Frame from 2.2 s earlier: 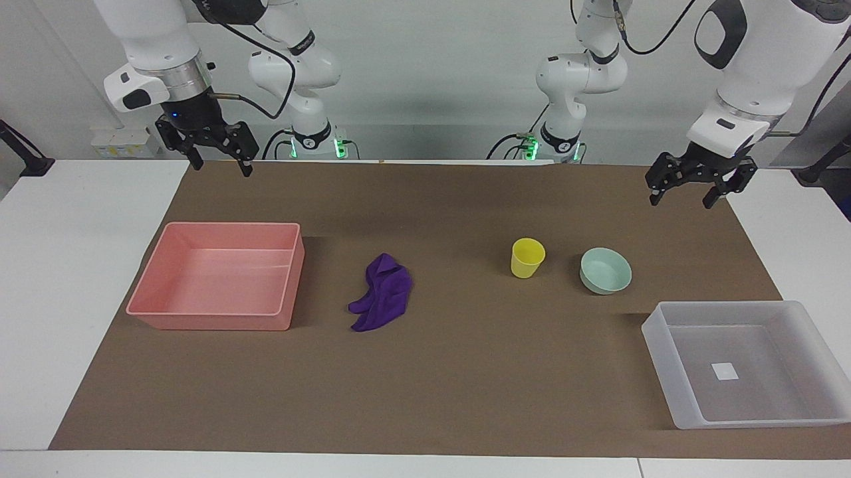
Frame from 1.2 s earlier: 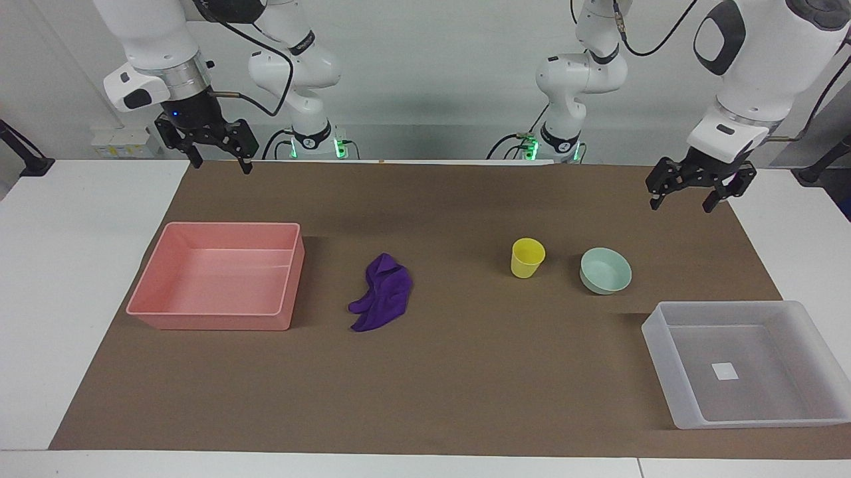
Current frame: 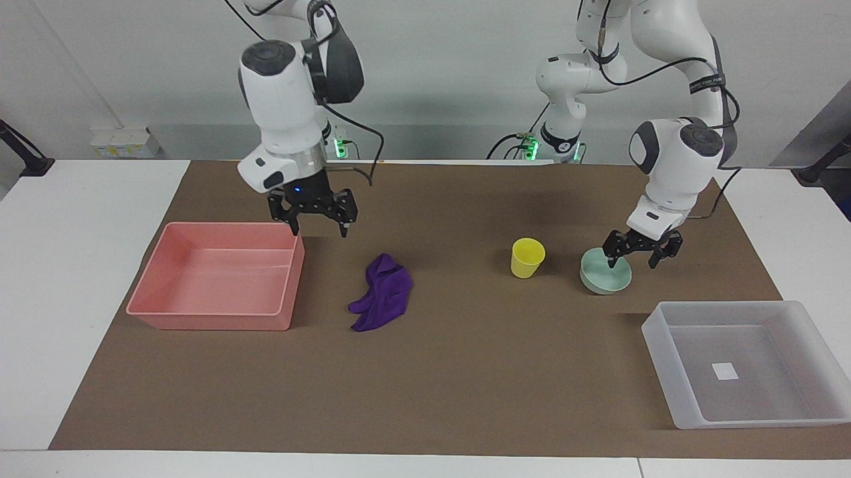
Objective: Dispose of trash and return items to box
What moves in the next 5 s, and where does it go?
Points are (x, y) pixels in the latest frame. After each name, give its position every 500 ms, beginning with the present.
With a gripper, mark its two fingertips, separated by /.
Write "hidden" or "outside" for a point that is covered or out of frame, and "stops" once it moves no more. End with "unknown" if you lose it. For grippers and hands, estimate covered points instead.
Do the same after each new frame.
purple cloth: (382, 292) (382, 292) (382, 292) (381, 294) (376, 289) (346, 265) (274, 255) (206, 266) (217, 269) (232, 277) (239, 280)
mint green bowl: (605, 271) (605, 271) (602, 279) (647, 282) (698, 302) (736, 351) (729, 367) (722, 366) stops
robot's left gripper: (613, 267)/(651, 267) (609, 280)/(635, 280) (626, 281)/(628, 281) (666, 270)/(667, 270) (731, 298)/(733, 297) (763, 349)/(765, 349) (753, 363)/(754, 362) (741, 363)/(760, 360) (728, 329)/(775, 328) (631, 271)/(676, 273) (554, 263)/(593, 267)
robot's right gripper: (295, 231)/(339, 232) (340, 284)/(379, 284) (364, 295)/(401, 293) (370, 297)/(389, 295) (379, 293)/(382, 292) (353, 255)/(355, 255) (263, 249)/(266, 249) (206, 262)/(209, 262) (228, 272)/(230, 272) (224, 278)/(250, 279) (232, 252)/(273, 256)

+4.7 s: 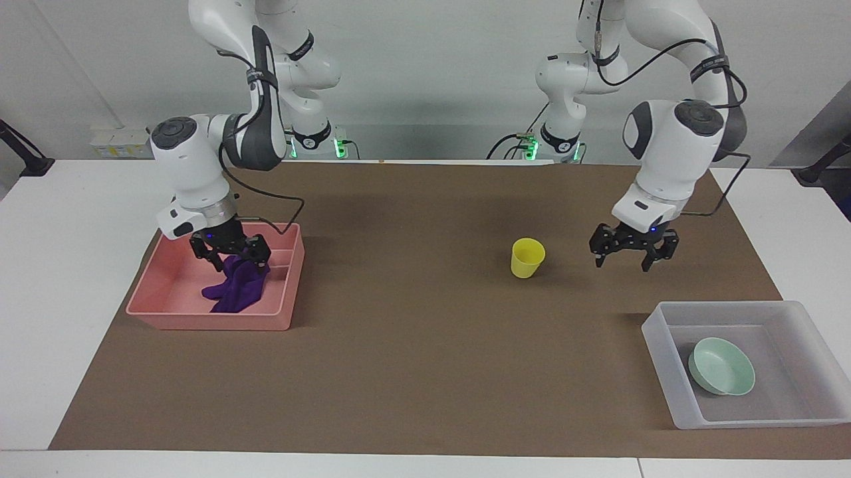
yellow cup: (528, 258) (528, 258) (528, 258) (527, 260) (563, 270) (620, 283) (719, 329) (738, 348) (730, 354) stops
robot's left gripper: (602, 266)/(645, 269) (540, 262)/(579, 266) (526, 262)/(557, 266) (541, 265)/(542, 265) (593, 274)/(594, 274) (694, 296)/(696, 296) (754, 332)/(756, 332) (754, 351)/(755, 351) (739, 354)/(743, 354) (729, 347)/(762, 347) (663, 288)/(712, 294)
robot's right gripper: (222, 271)/(258, 273) (224, 232)/(266, 236) (196, 176)/(242, 181) (185, 160)/(232, 165) stops

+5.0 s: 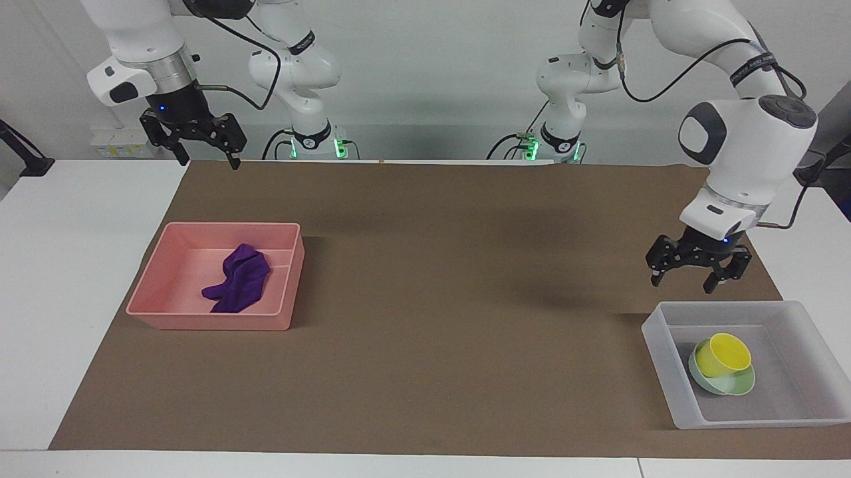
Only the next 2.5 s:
robot's left gripper: (660, 285)/(709, 291) (630, 238)/(680, 242) (649, 199)/(700, 200) (654, 193)/(704, 194) (658, 193)/(705, 191) unknown

